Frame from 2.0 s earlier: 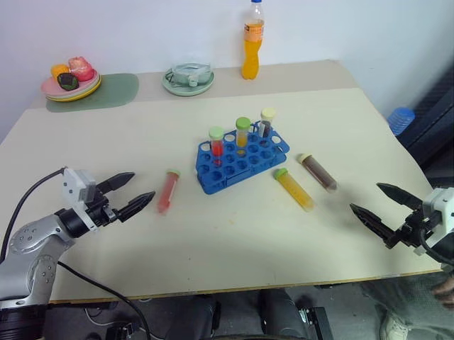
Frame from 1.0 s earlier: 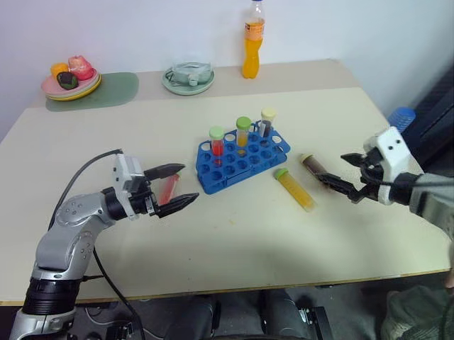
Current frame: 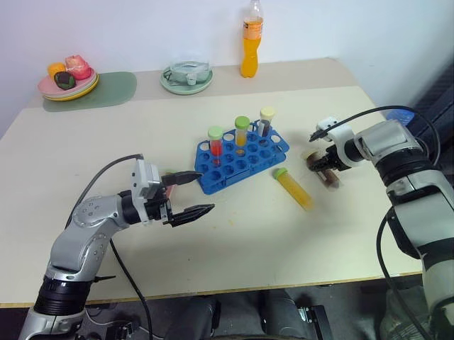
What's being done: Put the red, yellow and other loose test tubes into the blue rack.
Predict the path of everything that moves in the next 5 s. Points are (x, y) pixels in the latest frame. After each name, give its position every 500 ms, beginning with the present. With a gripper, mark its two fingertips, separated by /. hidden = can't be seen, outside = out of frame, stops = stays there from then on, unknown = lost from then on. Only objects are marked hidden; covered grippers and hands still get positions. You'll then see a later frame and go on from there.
dark brown test tube with cream cap: (321, 169) (324, 169) (283, 144) (272, 136) (275, 129) (272, 132) (274, 143) (276, 143) (280, 143) stops
left gripper: (204, 174)/(216, 205) (204, 171)/(216, 202) (210, 166)/(224, 193) (208, 162)/(224, 189) (206, 161)/(222, 188) (204, 164)/(220, 191) (202, 166)/(219, 191) (206, 167)/(222, 193) (211, 175)/(223, 204) (210, 177)/(223, 205) (209, 178)/(223, 207)
right gripper: (309, 168)/(323, 159) (310, 168)/(321, 157) (272, 142)/(285, 132) (262, 131)/(277, 124) (266, 120)/(282, 116) (264, 123)/(279, 121) (255, 135)/(286, 127) (271, 158)/(294, 141) (286, 181)/(309, 167) (285, 185)/(301, 173) (284, 189)/(294, 178)

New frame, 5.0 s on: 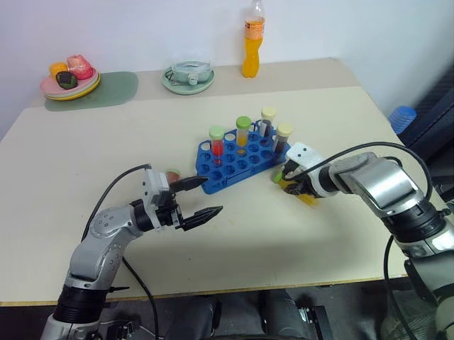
yellow test tube with green cap: (296, 189) (246, 159) (243, 139) (247, 137) (248, 138) (248, 140) (245, 143) (248, 146) (251, 151) (253, 152) (255, 152)
left gripper: (209, 178)/(223, 207) (205, 177)/(220, 205) (196, 169)/(213, 195) (186, 168)/(204, 191) (183, 163)/(203, 185) (182, 161)/(201, 182) (182, 160)/(201, 182) (171, 157)/(193, 172) (159, 153)/(184, 161) (165, 162)/(179, 164) (165, 169)/(178, 176)
right gripper: (284, 189)/(294, 178) (235, 162)/(248, 148) (232, 135)/(249, 128) (236, 132)/(252, 126) (237, 133)/(253, 127) (238, 135)/(255, 131) (236, 139)/(252, 135) (245, 157)/(263, 145) (258, 180)/(278, 158) (278, 182)/(296, 152) (282, 187)/(299, 154)

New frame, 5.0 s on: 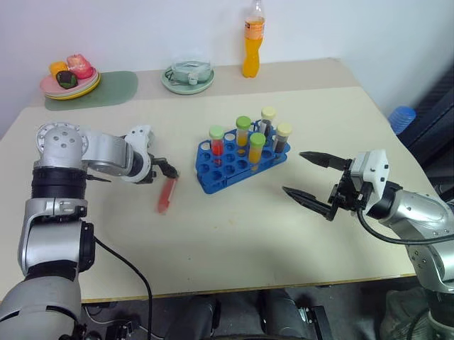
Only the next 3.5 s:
red test tube with light green cap: (167, 191) (167, 191) (158, 192) (186, 171) (217, 142) (234, 150) (237, 158) (234, 163)
left gripper: (165, 169)/(178, 176) (159, 181)/(177, 186) (154, 183)/(169, 184) (183, 163)/(197, 169) (214, 130)/(228, 139) (232, 139)/(247, 147) (233, 150)/(247, 158) (228, 151)/(250, 171)
right gripper: (282, 187)/(299, 154) (281, 200)/(296, 164) (277, 208)/(290, 170) (281, 199)/(295, 164) (299, 197)/(317, 165) (310, 196)/(331, 164) (310, 196)/(332, 165) (306, 198)/(327, 169)

